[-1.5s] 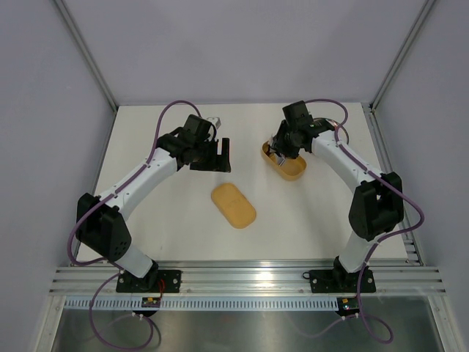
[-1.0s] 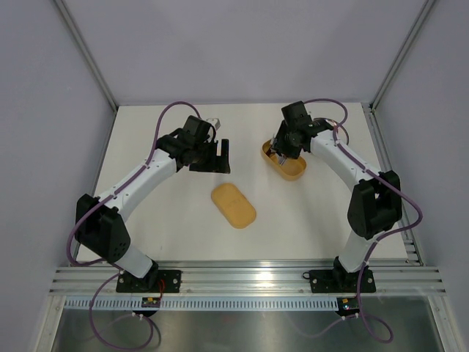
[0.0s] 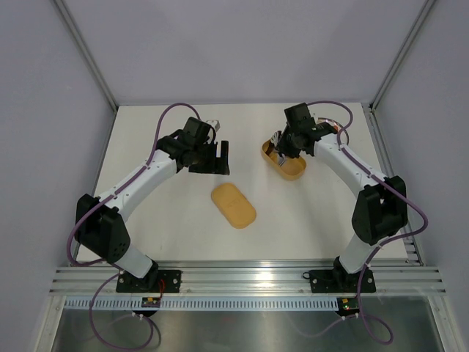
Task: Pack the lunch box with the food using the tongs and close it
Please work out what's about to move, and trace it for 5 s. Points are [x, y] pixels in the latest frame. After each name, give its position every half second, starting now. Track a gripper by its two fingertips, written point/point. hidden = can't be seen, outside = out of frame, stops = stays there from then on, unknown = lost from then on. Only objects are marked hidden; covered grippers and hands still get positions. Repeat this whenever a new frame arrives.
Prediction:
metal tongs: [278, 150] [278, 152] [277, 154] [278, 155] [282, 153] [281, 156] [281, 155] [298, 149] [314, 145] stops
robot's right gripper: [276, 151]/[280, 153] [275, 155]/[279, 157] [274, 156]/[277, 159] [272, 155]/[279, 160] [277, 152]/[284, 157] [276, 155]/[280, 157] [275, 157]/[278, 159] [289, 142]/[293, 144] [314, 145]/[322, 150] [309, 144]/[319, 151] [306, 145]/[316, 152]

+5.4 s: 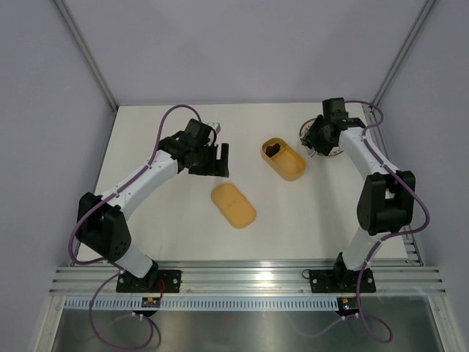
metal tongs: [310, 144] [311, 143] [311, 143] [313, 148] [304, 165] [295, 175] [292, 173] [289, 168] [295, 159] [308, 145] [318, 136]
black and white sushi roll: [307, 138] [308, 138] [308, 138] [308, 138] [296, 153] [286, 165] [283, 164] stops
robot's right gripper: [304, 144]/[315, 151] [304, 145]/[314, 151] [306, 145]/[313, 150] [310, 141]/[317, 146] [293, 168]/[302, 171] [291, 179]/[299, 181] [287, 173]/[295, 175] [283, 171]/[294, 174] [287, 158]/[298, 162] [315, 140]/[326, 145] [313, 136]/[324, 141]

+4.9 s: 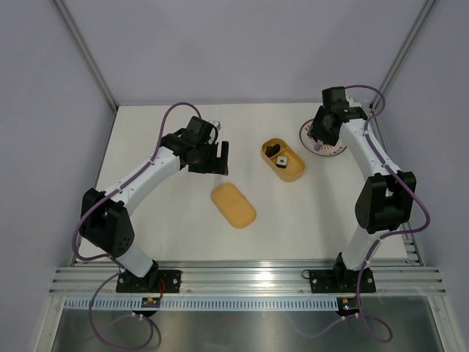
metal tongs: [317, 138] [320, 132] [318, 133] [322, 140] [306, 161] [302, 174] [303, 178] [302, 180] [308, 179] [325, 193] [332, 200]
round cream bun: hidden hidden [317, 126] [319, 126] [296, 145] [291, 159] [294, 166] [296, 166] hidden hidden [296, 166]
robot's right gripper: [312, 137]/[324, 142] [313, 132]/[324, 137] [314, 134]/[319, 137] [319, 139]/[322, 141] [305, 160]/[309, 161] [299, 176]/[303, 177] [301, 180]/[305, 181] [298, 182]/[305, 183] [295, 173]/[307, 176] [324, 182]/[332, 185] [327, 202]/[336, 206]

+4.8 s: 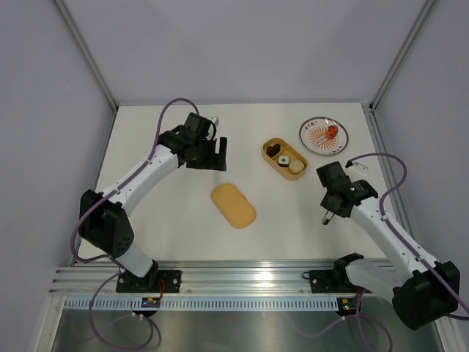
metal tongs: [335, 201] [327, 198] stops
tan lunch box lid: [234, 205] [234, 205] [234, 205] [234, 205] [233, 205] [231, 203] [228, 199] [227, 197] [225, 196] [225, 193] [218, 182]
robot's left gripper: [204, 167]/[225, 168] [203, 169]/[224, 171] [200, 174]/[221, 175] [187, 174]/[209, 173] [176, 175]/[199, 172] [176, 178]/[198, 175] [190, 191]/[210, 186] [202, 210]/[218, 198] [212, 210]/[222, 196] [217, 204]/[220, 199] [212, 189]/[214, 188]
robot's right gripper: [330, 204]/[339, 209] [322, 194]/[331, 201] [317, 192]/[336, 206] [274, 189]/[293, 193] [249, 210]/[262, 208] [250, 210]/[250, 210] [248, 199]/[248, 199] [246, 198]/[246, 198] [245, 197]/[245, 197] [243, 197]/[243, 197] [241, 199]/[251, 200]

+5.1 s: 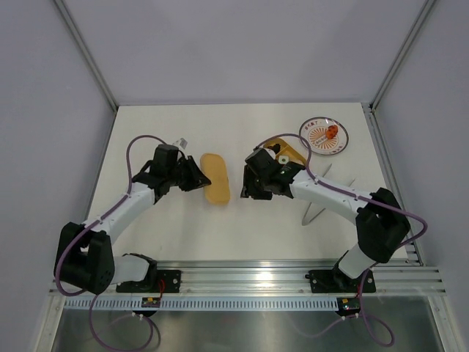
tan lunch box lid: [215, 179] [211, 179] [222, 178] [234, 173] [241, 165] [249, 159] [253, 161] [255, 165] hidden hidden [249, 168]
robot's left gripper: [207, 183]/[210, 182] [199, 185]/[202, 185] [213, 181]/[216, 182] [223, 173]/[225, 174] [224, 173]/[225, 173] [211, 166]/[225, 169] [215, 179]/[235, 191] [235, 181]/[255, 198] [243, 180]/[257, 193] [243, 181]/[248, 185] [241, 180]/[243, 182]
robot's right gripper: [242, 195]/[254, 196] [229, 166]/[247, 169] [242, 173]/[259, 175] [239, 173]/[250, 173] [242, 168]/[243, 168] [251, 161]/[253, 162] [259, 158]/[261, 159] [258, 161]/[260, 162] [254, 166]/[256, 168] [251, 168]/[253, 170] [246, 163]/[261, 174]

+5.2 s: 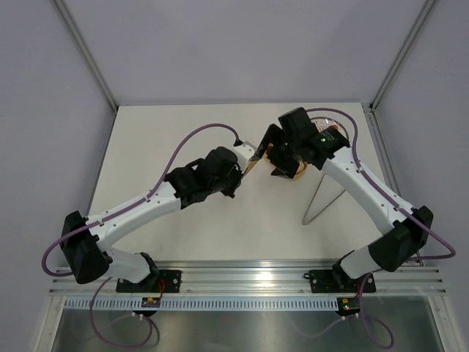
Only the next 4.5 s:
tan lunch box lid: [249, 168] [245, 172] [250, 167] [248, 172] [239, 170] [230, 163] [229, 162] [238, 169] stops
robot's left gripper: [237, 181]/[239, 183] [238, 179]/[239, 180] [240, 169]/[242, 169] [234, 170]/[235, 170] [228, 174]/[229, 174] [215, 162]/[217, 162] [221, 162]/[222, 162] [224, 170]/[225, 171] stops
robot's right gripper: [252, 159]/[272, 172] [273, 170]/[294, 173] [278, 168]/[300, 172] [276, 170]/[294, 171] [284, 162]/[303, 168] [297, 138]/[306, 142] [286, 134]/[296, 138] [274, 152]/[285, 152] [263, 160]/[269, 158] [259, 160]/[259, 160]

